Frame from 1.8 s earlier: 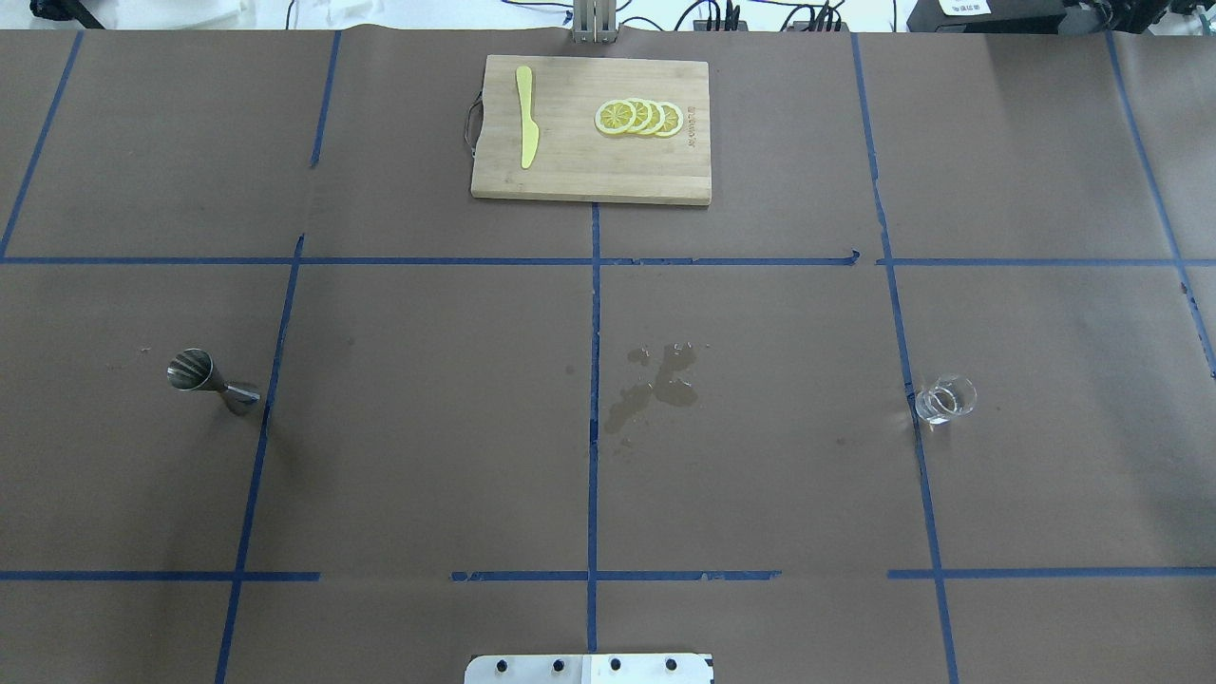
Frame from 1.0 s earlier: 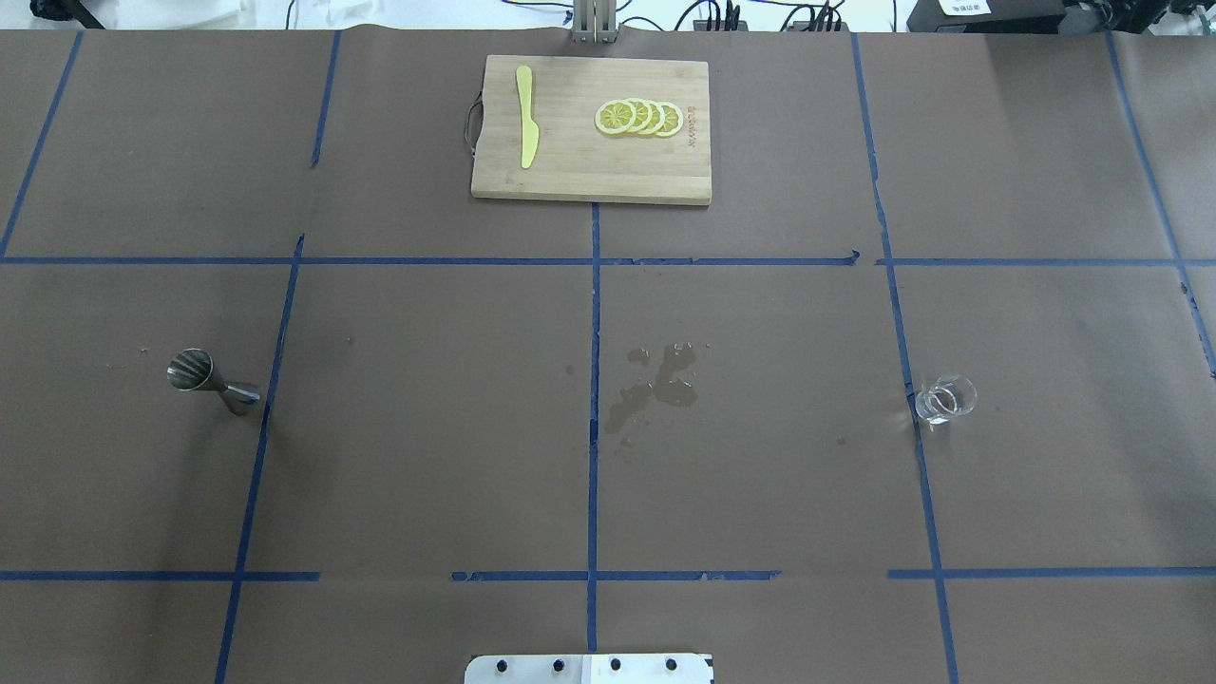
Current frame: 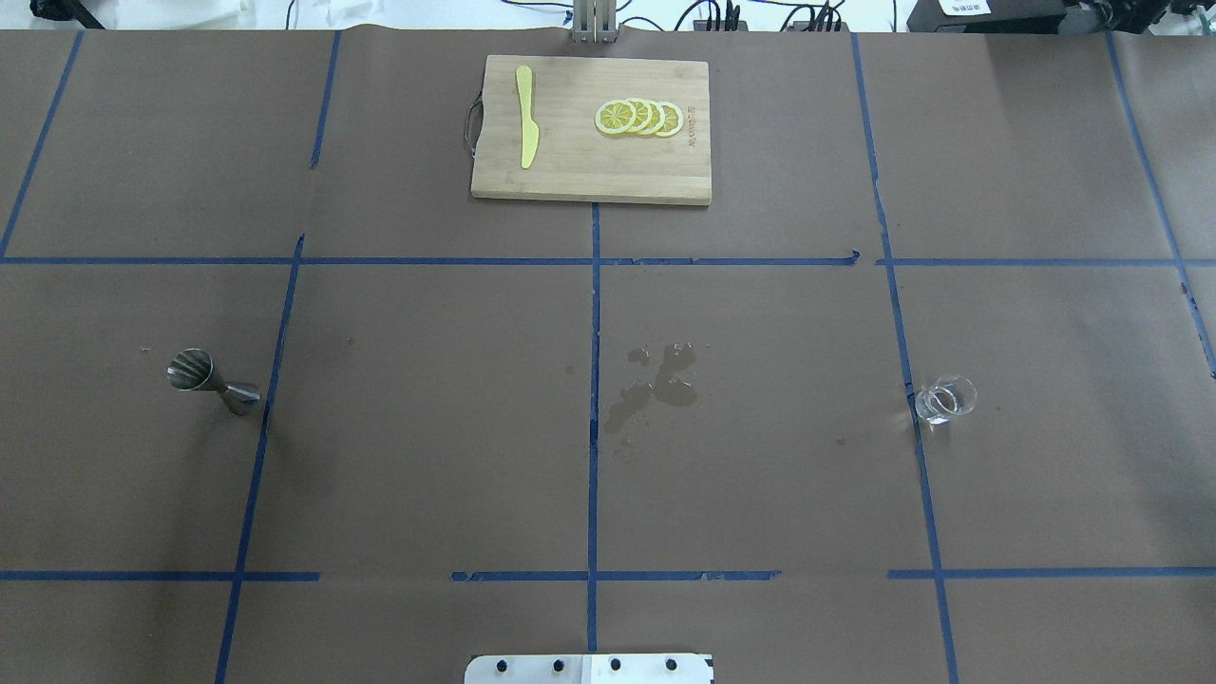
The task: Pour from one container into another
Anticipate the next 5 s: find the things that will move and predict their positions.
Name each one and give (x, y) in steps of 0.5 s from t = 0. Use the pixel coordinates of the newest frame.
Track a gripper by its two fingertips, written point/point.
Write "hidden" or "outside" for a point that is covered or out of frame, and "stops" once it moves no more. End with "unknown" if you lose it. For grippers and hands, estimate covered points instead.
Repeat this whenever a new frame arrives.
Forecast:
robot's left gripper: outside outside outside outside/(53, 357) (78, 385)/(141, 400) (139, 422)/(207, 430) (130, 417)/(202, 421) (136, 410)/(209, 414) (147, 406)/(217, 406) (156, 403)/(227, 404) (177, 401)/(249, 405)

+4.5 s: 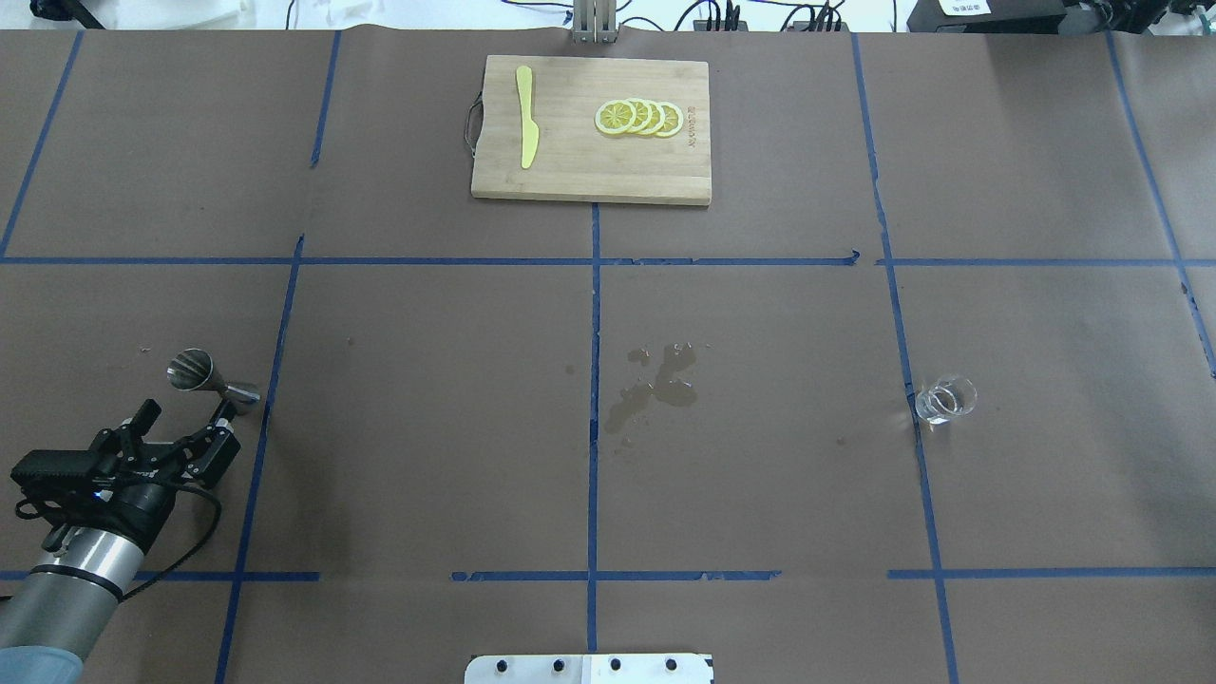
steel double-cone jigger: (211, 382) (211, 382) (211, 382) (211, 382) (211, 382) (211, 382) (208, 381) (200, 380) (197, 370) (196, 366) (252, 355)
robot's left gripper: (158, 403)/(228, 404) (180, 400)/(252, 405) (182, 398)/(254, 403) (192, 392)/(264, 395) (185, 382)/(257, 385) (184, 371)/(256, 372) (195, 367)/(261, 368) (208, 359)/(232, 360) (213, 354)/(229, 354) (200, 352)/(217, 354) (253, 345)/(269, 349)

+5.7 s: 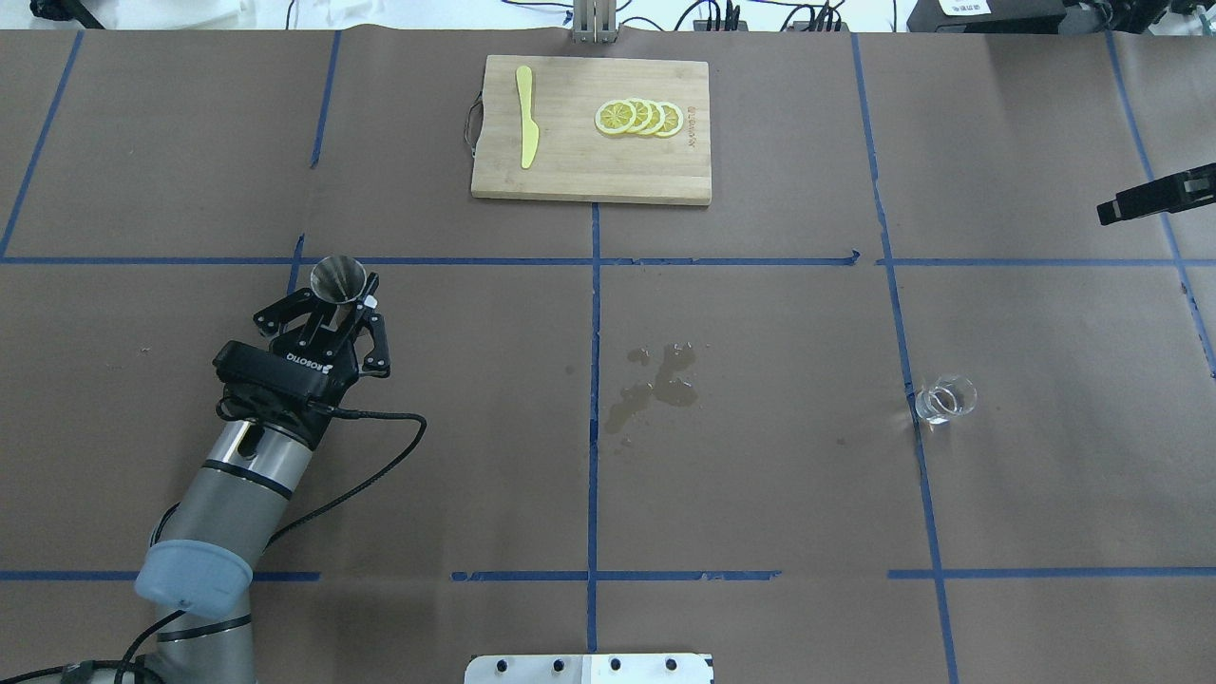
steel double-cone jigger: (348, 296) (403, 271) (429, 260) (428, 257) stops
robot's left gripper: (356, 273)/(373, 279) (418, 247)/(434, 255) (443, 239)/(459, 247) (444, 237)/(460, 245) stops
robot's right gripper: (1096, 221)/(1163, 207) (1028, 239)/(1096, 228) (983, 313)/(1049, 304) (950, 369)/(1022, 365) (944, 406)/(1019, 405) (934, 415)/(1007, 414) (909, 424)/(980, 422) (912, 420)/(982, 419) (909, 415)/(979, 414) (908, 411)/(978, 411) (907, 405)/(975, 405)

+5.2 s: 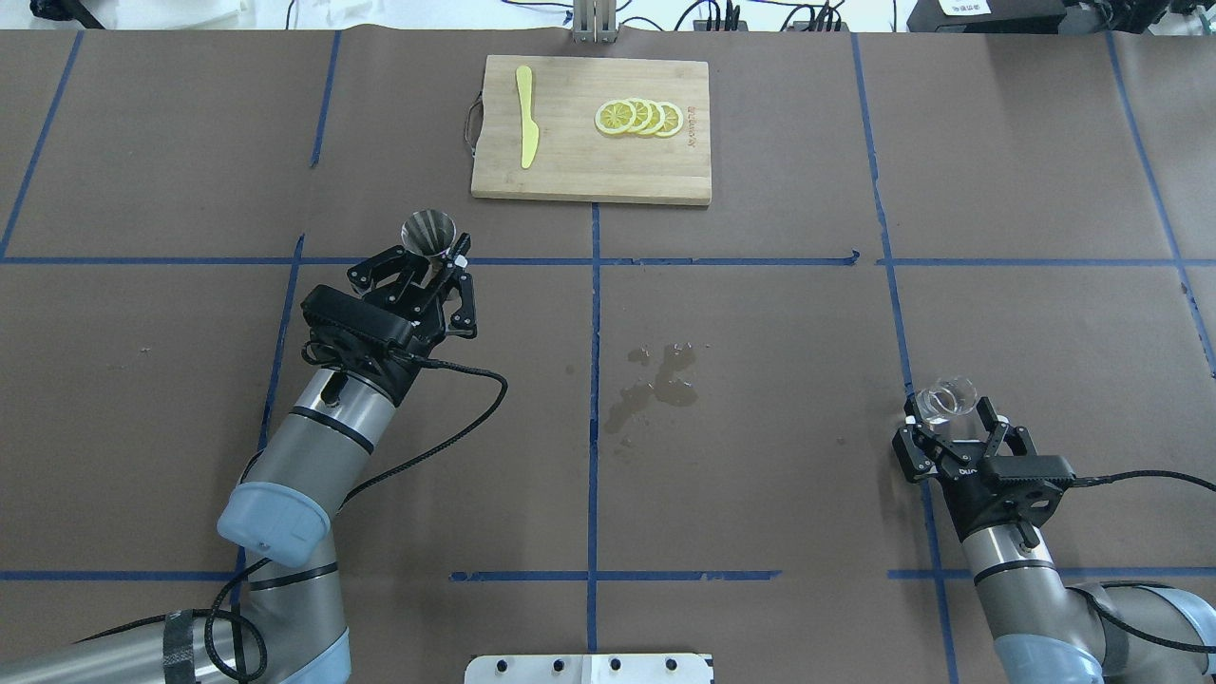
steel double-cone jigger: (433, 251) (433, 251) (433, 251) (433, 251) (433, 251) (434, 252) (443, 261) (471, 282) (519, 306) (545, 331) (563, 349)
small clear glass beaker: (944, 399) (944, 399) (944, 399) (945, 399) (947, 397) (943, 386) (918, 365) (867, 344) (828, 335) (795, 331) (771, 337)
robot's left gripper: (450, 231)/(467, 238) (451, 231)/(468, 238) (451, 231)/(468, 238) (451, 231)/(468, 238) (451, 231)/(468, 238) (451, 231)/(468, 238) (455, 241)/(471, 248) (485, 263)/(501, 271) (535, 296)/(549, 305) (569, 323)/(581, 334) (583, 342)/(594, 355)
robot's right gripper: (902, 401)/(969, 402) (902, 397)/(968, 397) (903, 395)/(965, 395) (905, 395)/(964, 395) (913, 391)/(954, 392) (907, 378)/(945, 378) (887, 358)/(928, 355) (827, 337)/(870, 331) (786, 326)/(831, 319) (758, 319)/(804, 310) (730, 325)/(778, 314)

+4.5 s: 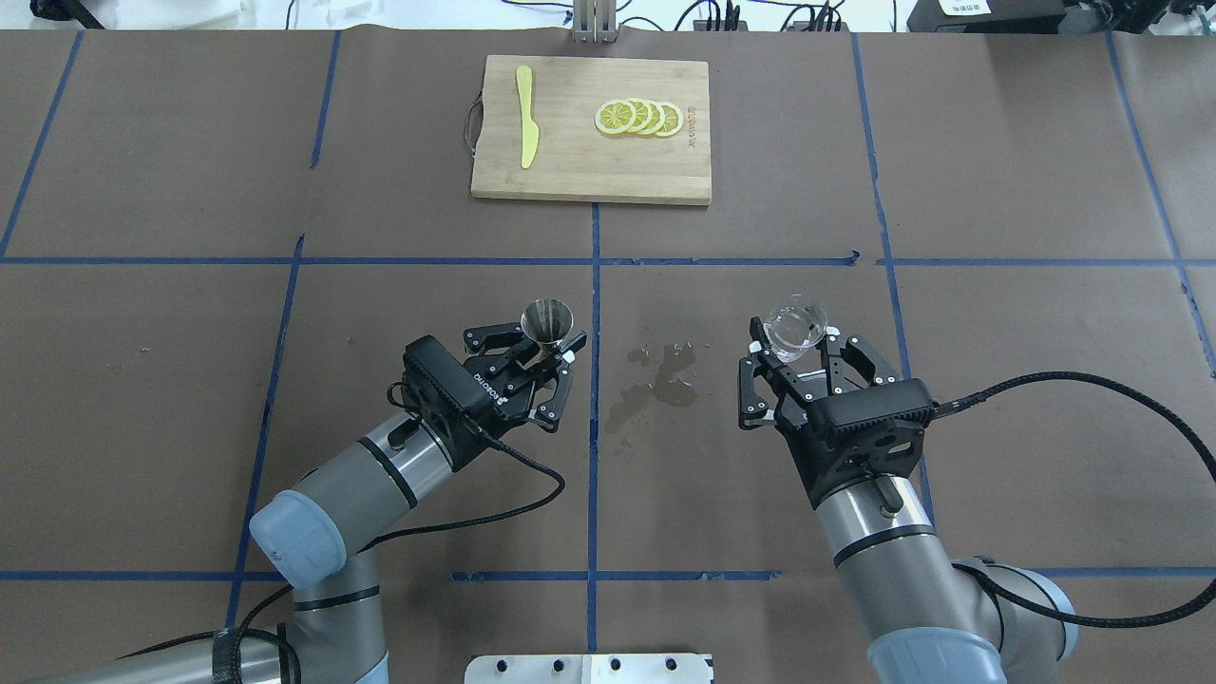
steel double-cone jigger: (547, 332) (564, 351) (589, 363) (600, 378) (608, 386) (616, 388) (620, 389) (625, 389) (630, 391) stops
small clear glass beaker: (792, 331) (769, 337) (714, 346) (684, 343) (671, 345) (671, 350) (673, 352) (676, 352) stops
robot's left gripper: (570, 325)/(583, 337) (584, 342)/(595, 356) (609, 356)/(620, 370) (623, 373)/(633, 387) (631, 383)/(642, 398) (640, 383)/(651, 398) (641, 384)/(652, 399) (645, 385)/(656, 400) (650, 385)/(660, 400) stops
robot's right gripper: (754, 319)/(801, 310) (729, 326)/(776, 315) (675, 336)/(725, 322) (641, 333)/(693, 317) (638, 335)/(689, 317) (640, 342)/(690, 322) (646, 344)/(694, 321) (647, 346)/(695, 323) (650, 348)/(698, 324) (659, 347)/(706, 321) (664, 349)/(708, 323)

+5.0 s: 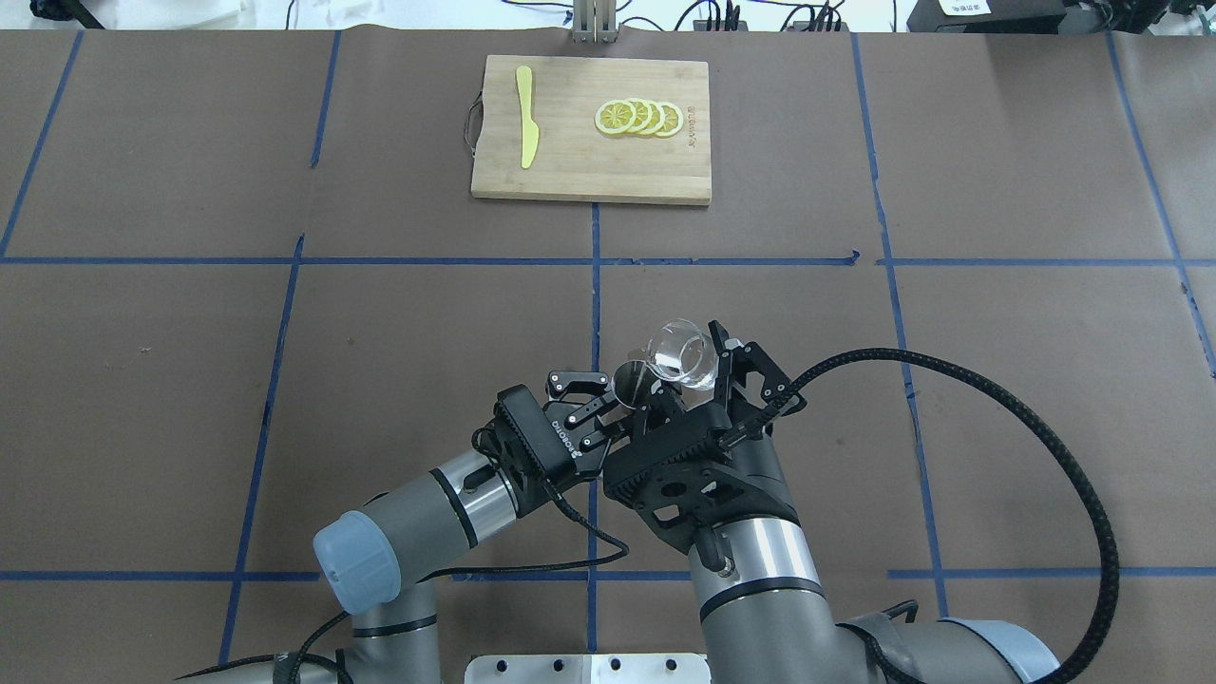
robot's right gripper: (663, 349)/(708, 323) (666, 354)/(709, 325) (670, 352)/(711, 322) (675, 353)/(714, 322) (679, 351)/(717, 318) (688, 348)/(725, 313) stops

